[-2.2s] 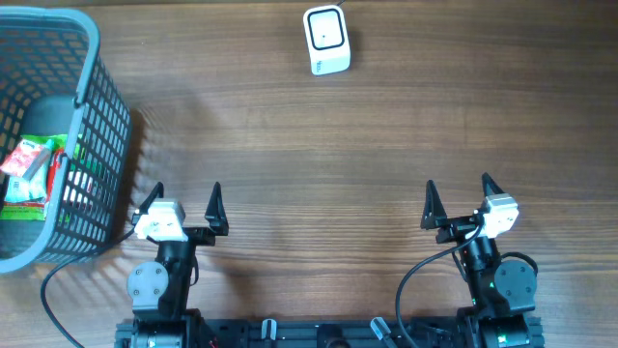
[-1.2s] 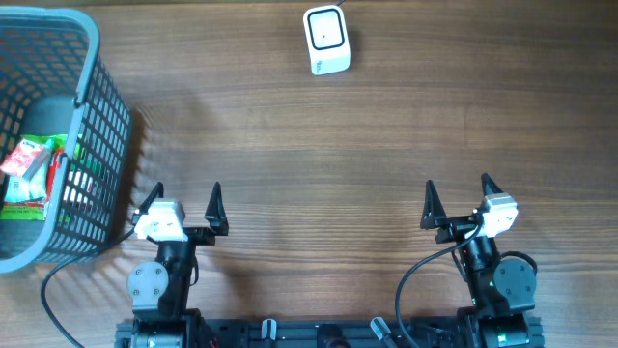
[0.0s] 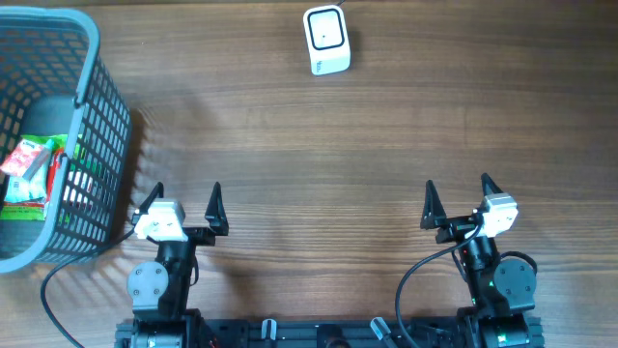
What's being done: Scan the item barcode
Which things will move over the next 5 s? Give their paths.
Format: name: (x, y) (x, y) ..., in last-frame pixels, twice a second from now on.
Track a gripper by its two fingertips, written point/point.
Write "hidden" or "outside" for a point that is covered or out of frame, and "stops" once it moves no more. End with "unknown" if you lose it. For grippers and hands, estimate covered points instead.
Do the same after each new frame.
robot's left gripper: (164, 183)/(215, 184) (164, 183)/(215, 184) (164, 183)/(215, 184) (164, 183)/(215, 184) (164, 183)/(215, 184) (164, 183)/(215, 184) (164, 183)/(215, 184) (164, 183)/(215, 184) (164, 183)/(215, 184) (164, 183)/(215, 186) (113, 171)/(183, 167)

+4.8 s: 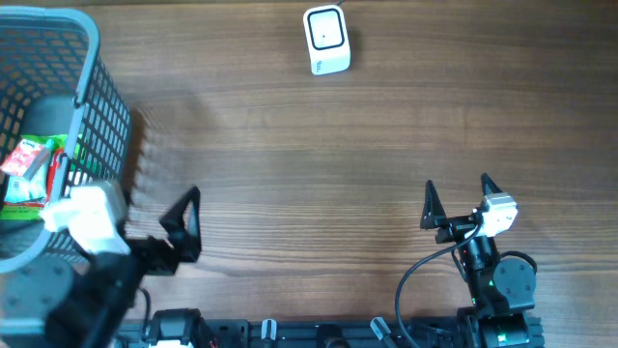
jar with green lid: (82, 184) (82, 184) (82, 184) (82, 184) (82, 184) (86, 184) (90, 185) (89, 185) (88, 188) (86, 189) (53, 151)
robot's left gripper: (131, 187)/(193, 186) (121, 104)/(186, 97) outside outside/(35, 118) outside/(38, 103) (35, 181)/(79, 156) (51, 191)/(94, 171) (57, 167)/(103, 165) (76, 174)/(113, 174) (85, 183)/(118, 182) (72, 167)/(97, 166)

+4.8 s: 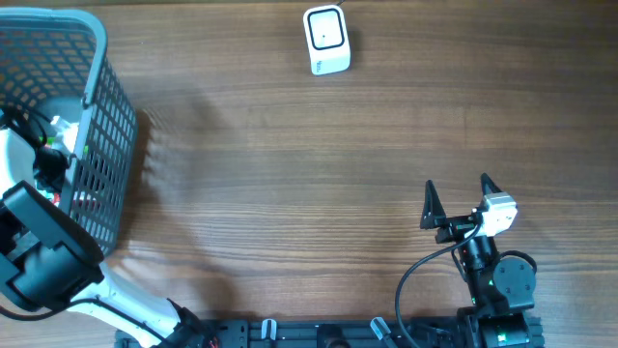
jar with green lid: (85, 189) (4, 95) (173, 120) (342, 146) (380, 191) stops
robot's left gripper: (87, 182)/(112, 181) outside/(14, 90) (130, 32)/(172, 42) (332, 139)/(359, 141) (370, 187)/(396, 190) (370, 190)/(397, 193) (362, 189)/(406, 193) (250, 36)/(305, 28) outside/(13, 72) outside/(36, 138) (3, 180)/(57, 167)

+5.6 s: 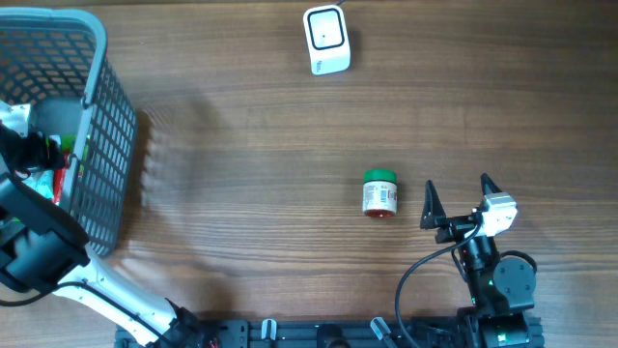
teal pouch: (36, 174) (36, 171) (36, 167) (25, 134) (100, 57) (267, 124) (336, 181) stops
red stick sachet: (61, 184) (59, 182) (58, 180) (44, 156) (124, 99) (287, 154) (345, 203) (343, 208) stops
robot's left gripper: (12, 170)/(63, 164) (23, 181)/(70, 173) (43, 180)/(61, 177) (33, 155)/(37, 154) (30, 27)/(37, 27) (309, 152)/(313, 152) (325, 184)/(362, 186) (329, 189)/(346, 190) (332, 204)/(367, 213) (223, 93)/(280, 86) outside/(13, 98)

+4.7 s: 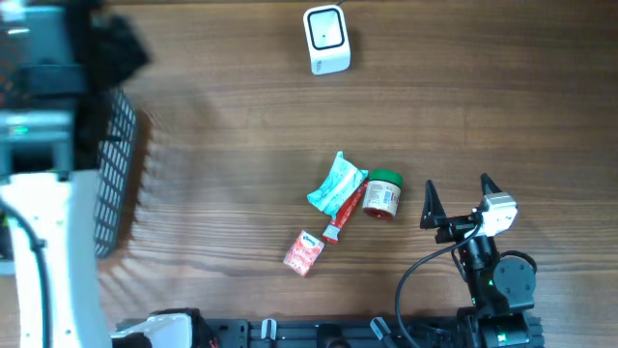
green snack bag: (43, 183) (43, 183) (43, 183) (43, 180) (8, 79) (160, 122) (255, 158) (264, 184) (267, 198) stops
robot's left gripper: (42, 69)/(102, 32) (11, 171)/(65, 149) (34, 191)/(82, 170) (64, 191)/(65, 191) outside (209, 118)/(209, 118) (264, 199)/(271, 198) (272, 179)/(274, 179) (265, 185)/(267, 185) (239, 149)/(284, 141) (239, 149)/(284, 141)

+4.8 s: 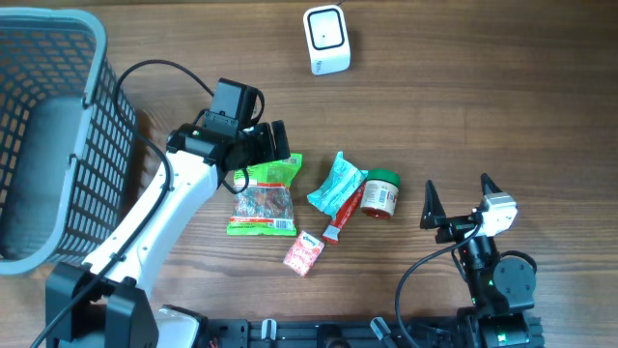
robot's right gripper: (430, 182)/(480, 176) (429, 182)/(480, 176) (440, 182)/(491, 179) (432, 146)/(487, 153) (386, 154)/(420, 164) (369, 171)/(401, 182) (370, 176)/(401, 186) (373, 178)/(399, 186) (401, 133)/(432, 138) (423, 90)/(454, 97) (412, 112)/(445, 116)

